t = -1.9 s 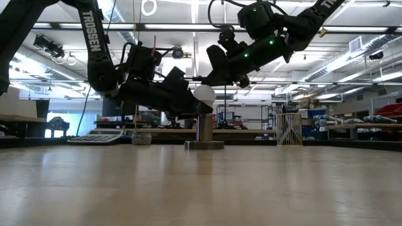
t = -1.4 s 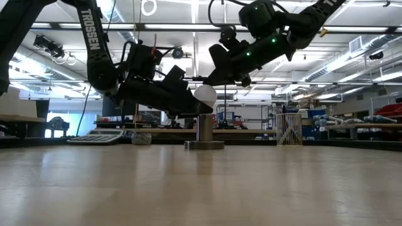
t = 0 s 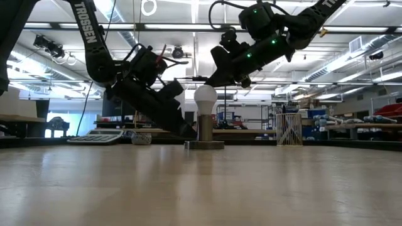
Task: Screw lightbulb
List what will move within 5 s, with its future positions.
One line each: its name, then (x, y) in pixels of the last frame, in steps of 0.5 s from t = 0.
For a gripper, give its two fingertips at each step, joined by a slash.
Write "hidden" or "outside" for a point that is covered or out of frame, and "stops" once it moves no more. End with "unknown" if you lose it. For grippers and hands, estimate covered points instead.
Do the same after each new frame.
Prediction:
robot's left gripper: (192, 132)/(197, 133) (193, 134)/(195, 134) (193, 135)/(193, 135) (193, 135)/(194, 135) (196, 141)/(196, 141) stops
robot's right gripper: (206, 90)/(206, 90) (206, 90)/(206, 90) (207, 93)/(207, 93) (208, 96)/(209, 96) (209, 96)/(210, 96) (213, 87)/(215, 88) (202, 61)/(202, 62) (198, 64)/(198, 64) (190, 80)/(190, 81) (202, 85)/(202, 85) (207, 88)/(207, 88)

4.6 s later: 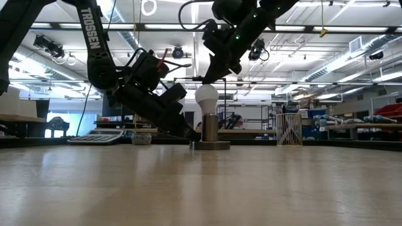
white light bulb: (207, 100) (210, 99) (210, 99) (210, 99) (210, 99) (210, 99) (209, 99) (211, 99) (215, 98) stops
robot's left gripper: (198, 141)/(198, 141) (198, 141)/(198, 141) (198, 141)/(198, 141) (198, 141)/(198, 141) (198, 141)/(198, 141) (198, 141)/(198, 141) (198, 141)/(198, 141) (198, 141)/(198, 141) (203, 139)/(203, 139) (207, 138)/(207, 138) (207, 138)/(207, 138)
robot's right gripper: (204, 86)/(204, 86) (210, 88)/(210, 88) (210, 88)/(210, 88) (210, 89)/(210, 89) (210, 88)/(210, 88) (208, 84)/(210, 85) (207, 82)/(210, 83) (205, 70)/(209, 73) (211, 70)/(214, 76) (218, 72)/(218, 78) (214, 62)/(215, 68)

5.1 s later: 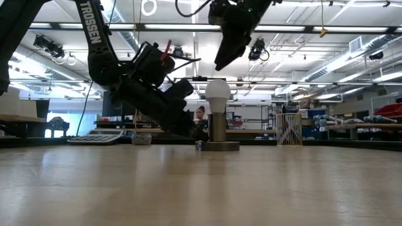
white light bulb: (218, 97) (226, 96) (234, 95) stops
metal lamp base with socket: (217, 134) (225, 135) (233, 135) stops
robot's left gripper: (208, 138)/(208, 138) (222, 140)/(222, 140) stops
robot's right gripper: (216, 62)/(216, 69) (226, 67)/(225, 73) (237, 80)/(232, 84) (233, 84)/(234, 88) (234, 80)/(236, 85) (235, 82)/(225, 84) (230, 81)/(229, 84) (228, 80)/(230, 85) (234, 84)/(223, 86) (227, 88)/(231, 92) (224, 78)/(226, 84)

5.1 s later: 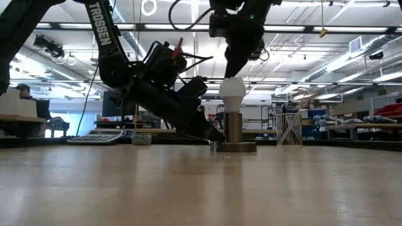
robot's right gripper: (227, 77)/(225, 82) (237, 81)/(225, 83) (234, 81)/(231, 85) (229, 73)/(229, 78) (239, 79)/(226, 81) (233, 84)/(231, 87) (227, 71)/(228, 77) (235, 82)/(222, 84) (228, 86)/(233, 91) (229, 67)/(224, 72) (236, 85)/(227, 87)

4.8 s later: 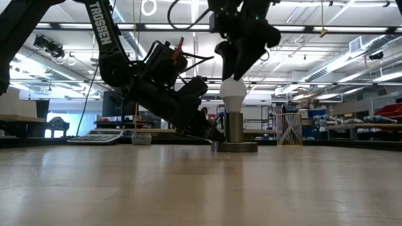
robot's right gripper: (236, 79)/(224, 81) (229, 86)/(232, 90) (229, 71)/(230, 77) (238, 80)/(227, 82) (234, 83)/(230, 85) (228, 77)/(230, 81) (234, 71)/(224, 72) (237, 87)/(225, 88) (227, 87)/(228, 91) (233, 79)/(224, 81) (237, 88)/(228, 89)

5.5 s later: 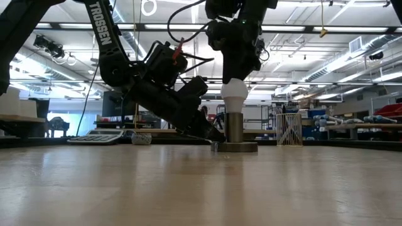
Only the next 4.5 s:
robot's right gripper: (226, 84)/(233, 90) (238, 78)/(226, 81) (228, 86)/(229, 90) (223, 70)/(224, 76) (241, 84)/(229, 86) (234, 85)/(234, 88) (227, 73)/(229, 79) (239, 82)/(226, 84) (230, 88)/(229, 90) (224, 74)/(226, 81)

